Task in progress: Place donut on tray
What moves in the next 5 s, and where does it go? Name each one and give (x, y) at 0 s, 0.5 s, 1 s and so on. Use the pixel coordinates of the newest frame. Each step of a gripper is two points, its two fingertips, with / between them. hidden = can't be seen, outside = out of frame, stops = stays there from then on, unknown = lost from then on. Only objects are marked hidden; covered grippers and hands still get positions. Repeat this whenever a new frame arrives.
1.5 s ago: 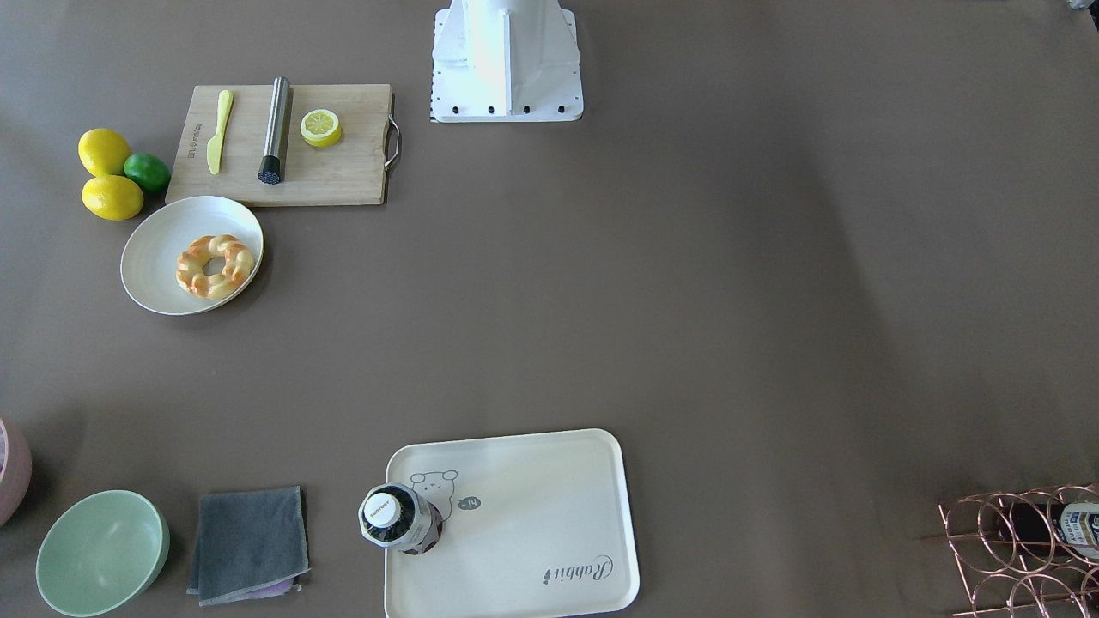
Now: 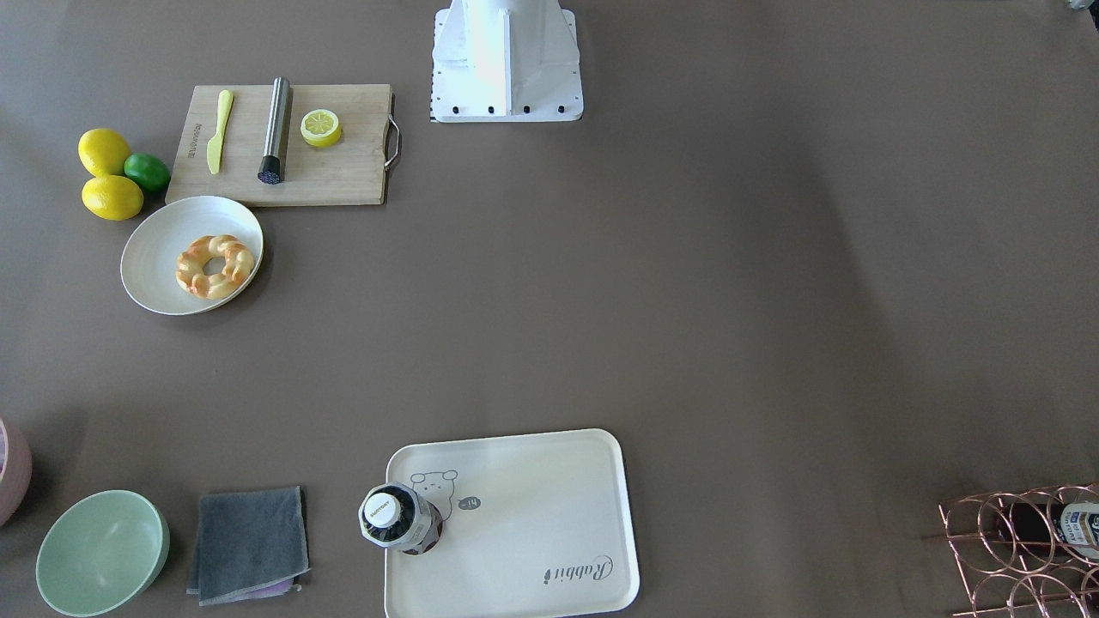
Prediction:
white plate: (191, 256) (191, 256) (191, 256) (191, 256) (191, 256) (191, 256) (191, 256) (195, 263) (267, 281) (357, 302) (475, 294)
golden twisted donut: (215, 266) (215, 266) (215, 266) (215, 266) (215, 266) (215, 266) (215, 266) (217, 273) (290, 293) (379, 315) (493, 309)
robot's left gripper: outside outside outside outside outside outside outside outside outside outside/(1095, 272) outside/(1044, 281)
robot's right gripper: outside outside outside (3, 301)/outside (102, 270)/(41, 276) (144, 262)/(89, 265) (150, 265)/(109, 267) (135, 269)/(132, 269) (167, 276)/(165, 276) (270, 305)/(268, 306) (437, 289)/(434, 289)

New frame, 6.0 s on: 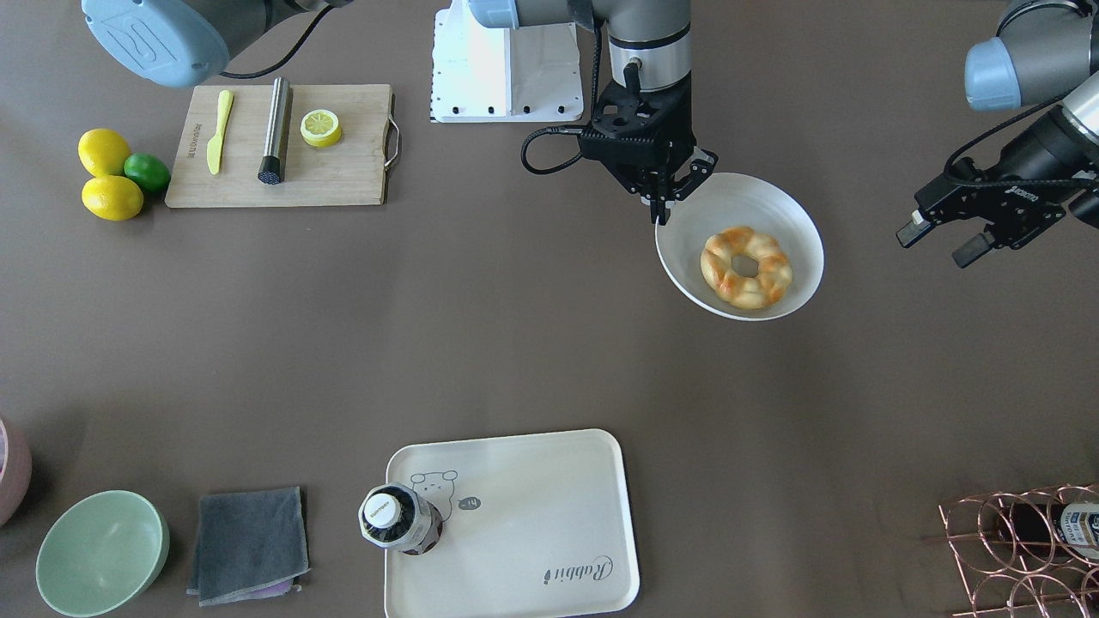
white plate: (738, 247) (757, 243) (773, 239) (773, 240) (774, 241) (774, 247) (768, 280) (715, 373) (629, 457) (571, 519) (551, 540)
golden twisted donut: (745, 268) (764, 263) (780, 259) (780, 261) (781, 262) (782, 267) (777, 300) (730, 388) (651, 469) (597, 531) (576, 552)
robot's left gripper: (952, 262)/(900, 243) (889, 255)/(842, 240) (866, 254)/(835, 244) (860, 253)/(836, 244) (847, 249)/(846, 248) (849, 252)/(847, 252) (845, 278)/(844, 278) (779, 336)/(778, 337) (674, 405)/(673, 407) (622, 470)/(620, 471) (594, 475)/(593, 477)
robot's right gripper: (663, 220)/(660, 219) (692, 212)/(689, 211) (696, 211)/(693, 211) (696, 212)/(693, 211) (696, 213)/(693, 213) (704, 222)/(678, 219) (696, 235)/(622, 224) (510, 316)/(438, 306) (298, 373)/(221, 371) (87, 368)/(7, 375) outside

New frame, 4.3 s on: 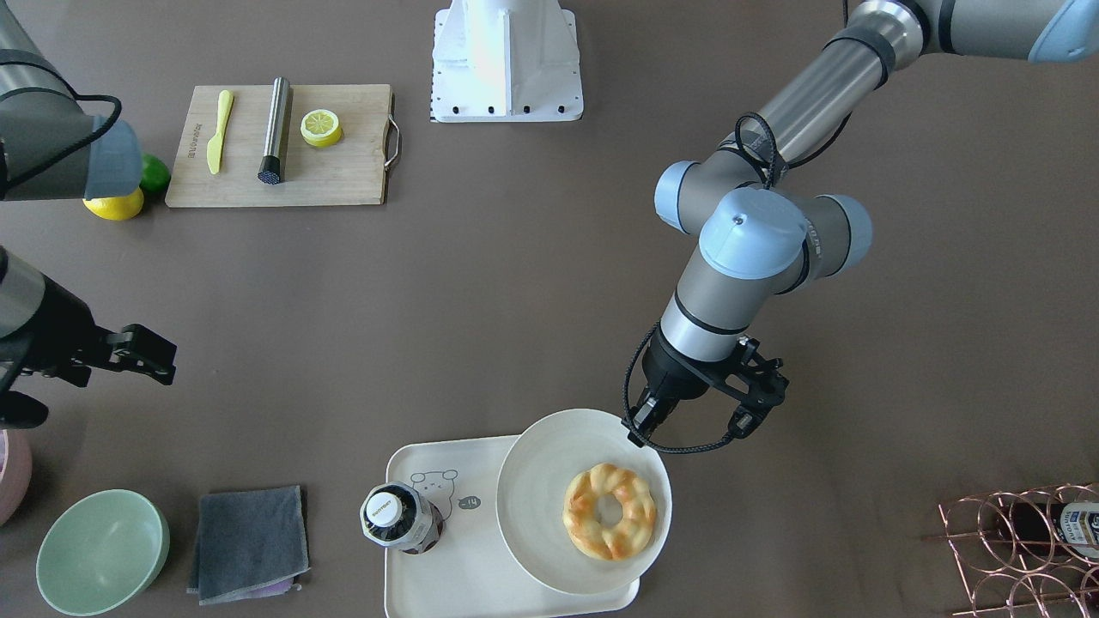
white plate: (584, 501) (557, 540) (545, 537) (535, 531) (525, 525) stops
golden twisted donut: (610, 512) (582, 553) (571, 547) (561, 537) (551, 527) stops
robot's left gripper: (639, 441)/(638, 442) (608, 482)/(607, 484) (598, 449)/(579, 460) (697, 385)/(646, 403) (894, 339)/(841, 343) outside/(1054, 283) outside outside outside outside outside
robot's right gripper: (177, 377)/(98, 379) (11, 356)/outside outside outside outside outside outside outside stops

